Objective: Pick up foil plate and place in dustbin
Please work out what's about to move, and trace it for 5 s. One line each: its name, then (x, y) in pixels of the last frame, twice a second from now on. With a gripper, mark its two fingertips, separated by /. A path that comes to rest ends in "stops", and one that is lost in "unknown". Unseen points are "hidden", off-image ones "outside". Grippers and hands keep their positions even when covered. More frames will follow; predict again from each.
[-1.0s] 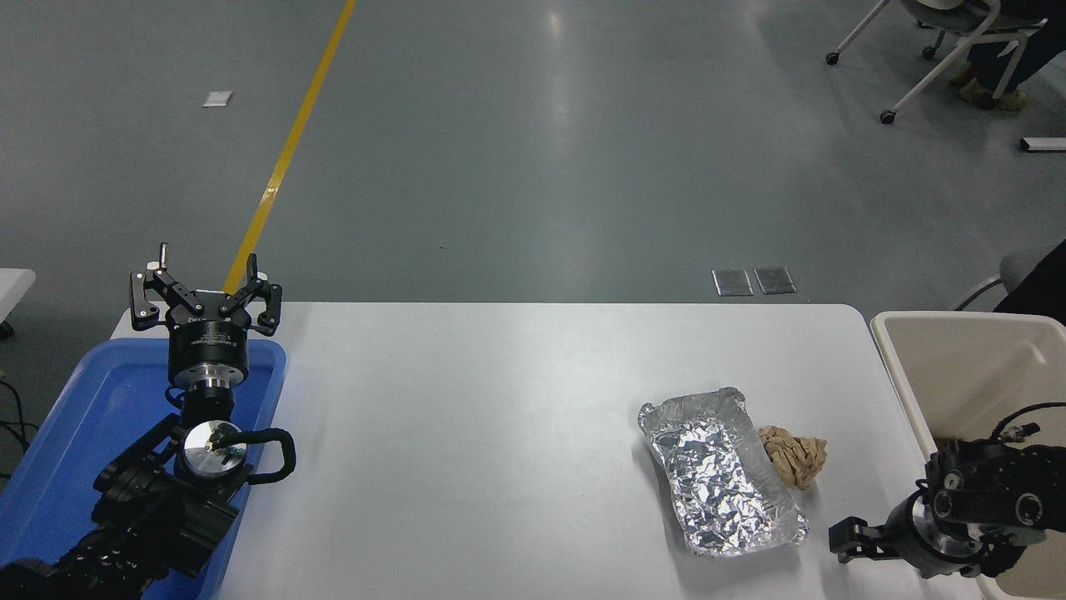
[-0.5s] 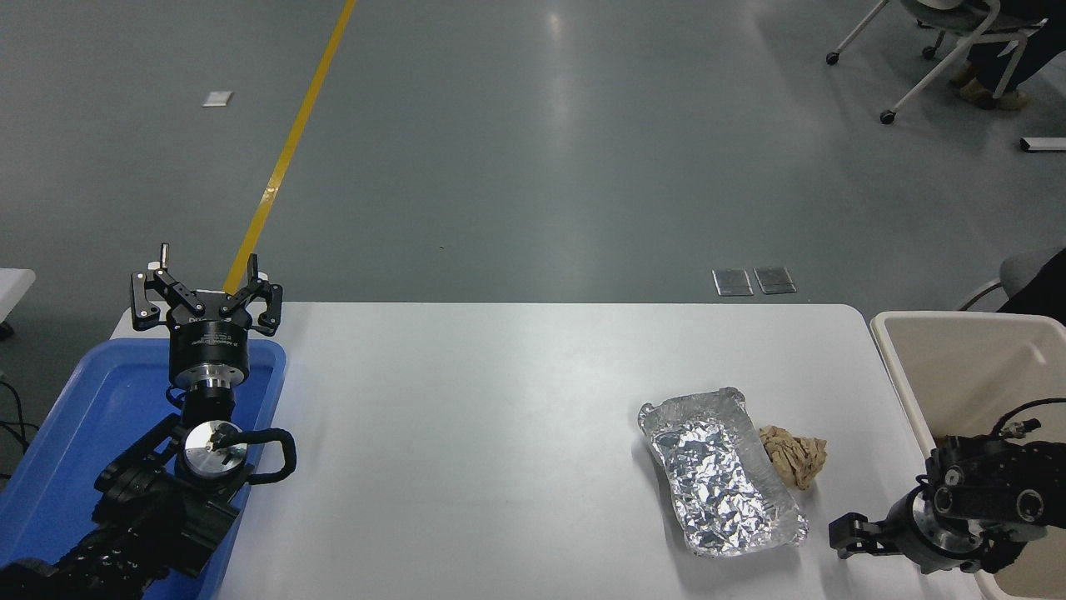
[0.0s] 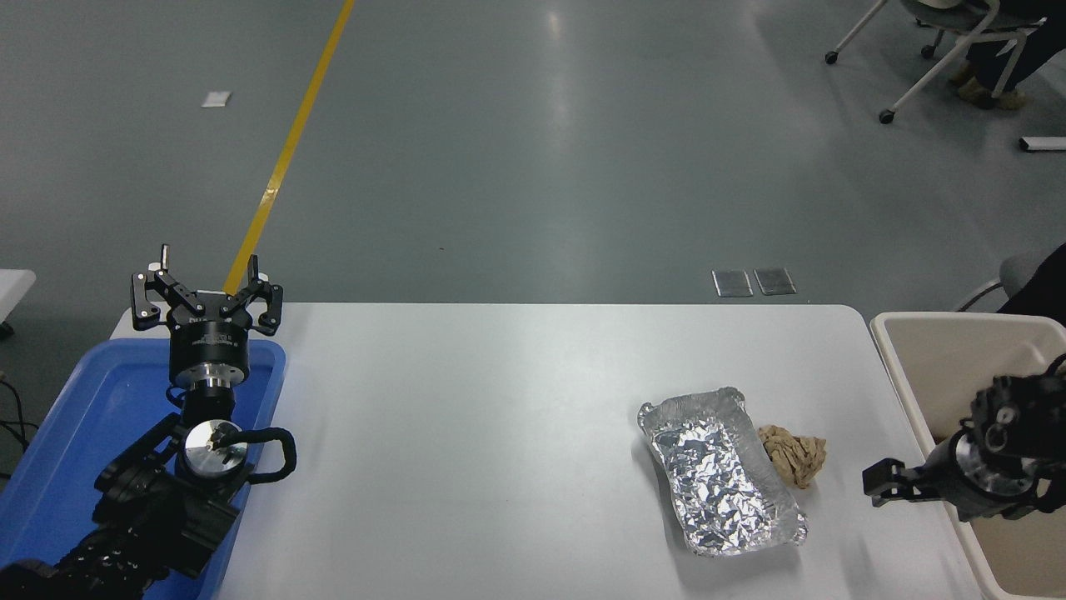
aluminum foil plate: (720, 473) (720, 473) (720, 473) (720, 473) (720, 473) (720, 473) (720, 473) (720, 473) (722, 461) (744, 429) (829, 346)
robot's right gripper: (879, 501)/(959, 517) (923, 369)/(1014, 384) (867, 285)/(969, 283) (759, 304)/(852, 290) (709, 334)/(793, 321) (702, 372)/(775, 360) (717, 420)/(779, 410) (740, 450)/(764, 447) (750, 452)/(750, 452) (781, 413)/(781, 413) (883, 308)/(883, 308)

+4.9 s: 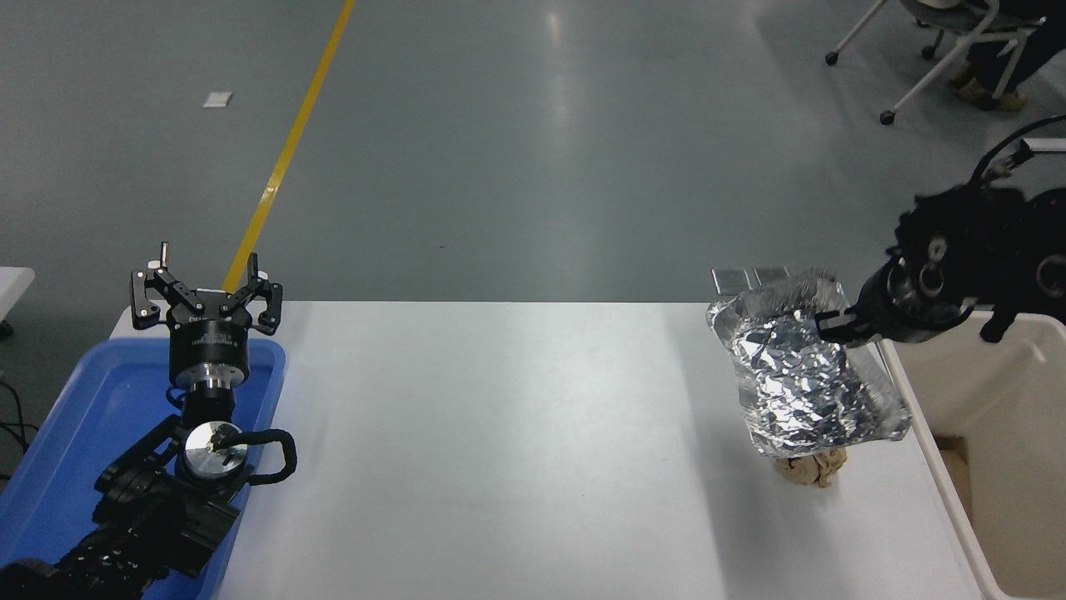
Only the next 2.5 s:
aluminum foil plate: (805, 365) (931, 270) hidden hidden (1023, 445) hidden
robot's right gripper: (859, 334)/(859, 334) (985, 237)/(985, 237) outside outside outside (1056, 411)/outside

